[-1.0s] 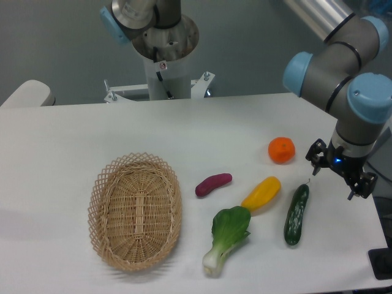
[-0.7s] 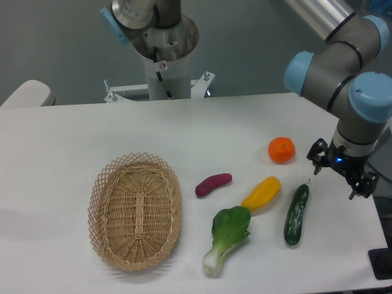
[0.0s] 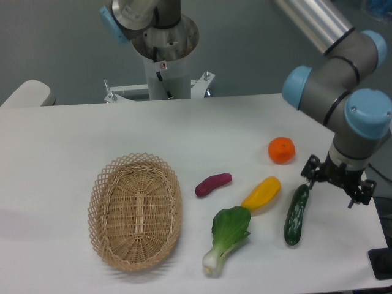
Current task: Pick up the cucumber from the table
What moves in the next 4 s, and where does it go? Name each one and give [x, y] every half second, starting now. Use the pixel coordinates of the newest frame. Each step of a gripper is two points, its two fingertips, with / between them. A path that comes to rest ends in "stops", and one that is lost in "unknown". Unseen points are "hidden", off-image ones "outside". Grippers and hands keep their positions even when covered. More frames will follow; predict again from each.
dark green cucumber: [296, 214] [296, 214] [296, 214] [296, 214] [296, 214] [299, 215] [308, 213] [274, 202] [239, 200]
gripper: [348, 203]/[312, 187] [352, 218]/[314, 211] [324, 227]/[290, 218] [316, 228]/[283, 219] [312, 224]/[280, 214] [302, 221]/[295, 219] [316, 221]/[309, 219] [277, 209]/[271, 206] [231, 206]/[224, 203]

